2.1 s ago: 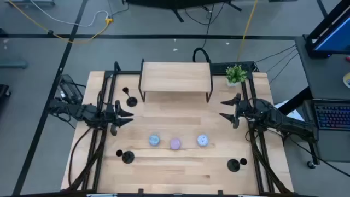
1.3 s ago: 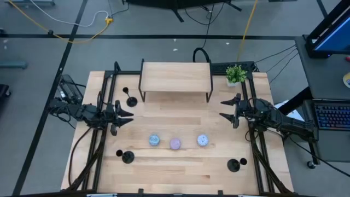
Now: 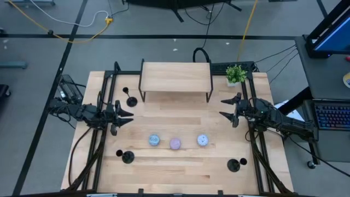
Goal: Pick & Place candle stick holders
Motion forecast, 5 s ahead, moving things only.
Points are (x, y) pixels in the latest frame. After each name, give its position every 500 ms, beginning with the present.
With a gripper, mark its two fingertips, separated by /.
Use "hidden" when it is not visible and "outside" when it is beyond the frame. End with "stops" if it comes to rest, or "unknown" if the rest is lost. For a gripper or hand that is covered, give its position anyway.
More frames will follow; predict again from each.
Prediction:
robot's left gripper: (134, 115)/(134, 120) (134, 115)/(134, 120) (134, 115)/(133, 119) (132, 107)/(131, 111) stops
robot's right gripper: (219, 112)/(221, 102) (221, 107)/(221, 102) (226, 95)/(226, 91) (229, 88)/(231, 86) (226, 91)/(226, 85) (201, 105)/(203, 93) (199, 124)/(199, 111) (200, 136)/(199, 124) (202, 143)/(200, 130) (204, 143)/(204, 131) (203, 144)/(203, 132)

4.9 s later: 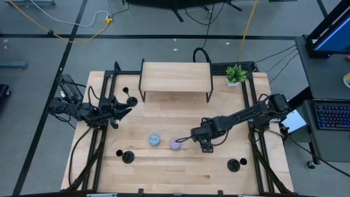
pale periwinkle candle holder: hidden hidden hidden hidden hidden hidden (178, 114) (174, 114) (174, 118) (174, 120) (174, 122)
robot's left gripper: (132, 106)/(132, 109) (132, 106)/(132, 109) (132, 106)/(132, 109) (132, 106)/(132, 109) (132, 105)/(132, 109) (131, 105)/(131, 108) (135, 103)/(135, 107) (153, 108)/(154, 114) (165, 112)/(166, 118) (167, 114)/(168, 125) (168, 116)/(169, 128)
robot's right gripper: (203, 144)/(203, 132) (203, 146)/(203, 134) (201, 146)/(201, 134) (201, 144)/(201, 134) (199, 143)/(200, 133) (190, 134)/(191, 123) (177, 119)/(179, 108) (170, 120)/(171, 109) (170, 125)/(171, 113) (171, 128)/(171, 117) (171, 130)/(171, 119)

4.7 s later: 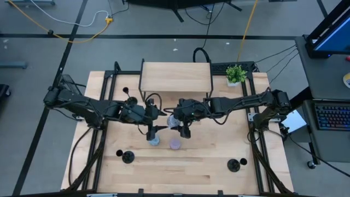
pale periwinkle candle holder: (174, 121) (174, 122) (174, 123) (174, 123) (174, 124) (172, 126) (172, 126) (171, 125) (170, 123) (168, 120) (164, 110)
robot's left gripper: (168, 116)/(168, 127) (168, 115)/(169, 127) (168, 113)/(167, 125) (173, 114)/(172, 125) (172, 117)/(170, 127) (174, 121)/(172, 131) (175, 123)/(173, 131) (174, 124)/(173, 130) (171, 121)/(170, 127) (169, 119)/(169, 125) (165, 111)/(165, 117)
robot's right gripper: (171, 128)/(171, 117) (171, 130)/(171, 119) (172, 130)/(171, 119) (171, 131)/(171, 121) (172, 132)/(171, 122) (169, 132)/(169, 123) (170, 133)/(169, 124) (170, 133)/(169, 125) (170, 133)/(170, 123) (169, 130)/(170, 121) (171, 119)/(171, 111)

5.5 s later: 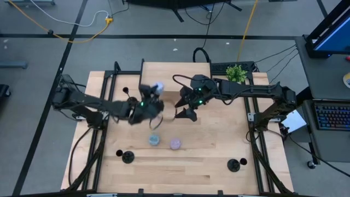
pale periwinkle candle holder: (157, 88) (154, 71) (152, 69) stops
robot's left gripper: (158, 85)/(160, 90) (154, 67)/(156, 73) (152, 68)/(153, 73) (150, 67)/(151, 73) (148, 64)/(149, 70) (152, 71)/(155, 76) (154, 113)/(154, 114) (157, 130)/(158, 130) (157, 130)/(157, 133) (154, 130)/(156, 140) (153, 129)/(155, 141)
robot's right gripper: (175, 117)/(175, 108) (177, 119)/(177, 109) (178, 119)/(177, 109) (177, 119)/(177, 109) (177, 119)/(177, 109) (180, 120)/(180, 110) (184, 113)/(184, 109) (197, 110)/(197, 110) (210, 113)/(210, 113) (214, 112)/(214, 112) (214, 112)/(214, 112)

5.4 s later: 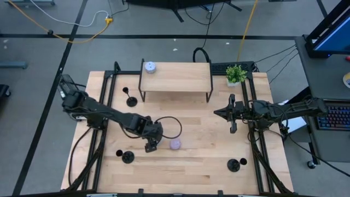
robot's left gripper: (154, 131)/(156, 143) (155, 131)/(157, 142) (153, 134)/(156, 145) (152, 137)/(155, 147) (153, 137)/(155, 147) (153, 136)/(156, 146) (156, 121)/(158, 132) (155, 92)/(160, 103) (148, 75)/(154, 85) (146, 77)/(152, 86) (145, 78)/(151, 86)

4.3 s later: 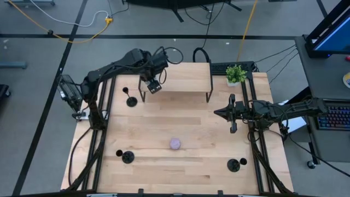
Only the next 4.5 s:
robot's left gripper: (146, 77)/(152, 86) (145, 77)/(151, 86) (146, 77)/(152, 86) (145, 77)/(152, 86) (143, 74)/(150, 84) (149, 87)/(155, 97) (160, 112)/(162, 126) (166, 135)/(165, 149) (175, 141)/(175, 154) (178, 136)/(178, 149)

